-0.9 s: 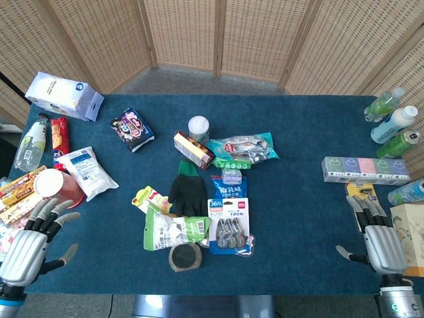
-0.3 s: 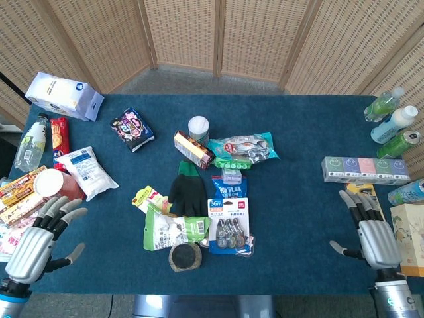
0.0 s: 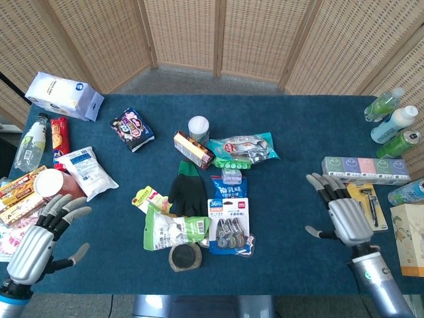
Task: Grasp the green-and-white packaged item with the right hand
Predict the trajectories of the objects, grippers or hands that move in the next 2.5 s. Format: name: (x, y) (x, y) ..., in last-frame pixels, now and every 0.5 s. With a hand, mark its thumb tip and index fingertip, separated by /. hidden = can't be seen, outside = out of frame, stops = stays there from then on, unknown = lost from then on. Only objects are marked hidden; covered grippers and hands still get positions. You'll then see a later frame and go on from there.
teal and clear snack bag: (242, 148) (242, 148) (242, 148) (242, 148) (244, 150) (252, 144)
left robot hand: (88, 244)/(91, 209) (89, 249)/(92, 212) (89, 252)/(91, 215) (85, 256)/(85, 217) (78, 257)/(77, 219) (84, 260)/(84, 221)
right robot hand: (306, 227)/(307, 176) (276, 196)/(268, 147) (270, 180)/(261, 136) (264, 168)/(255, 128) (266, 161)/(259, 137) (278, 165)/(274, 137)

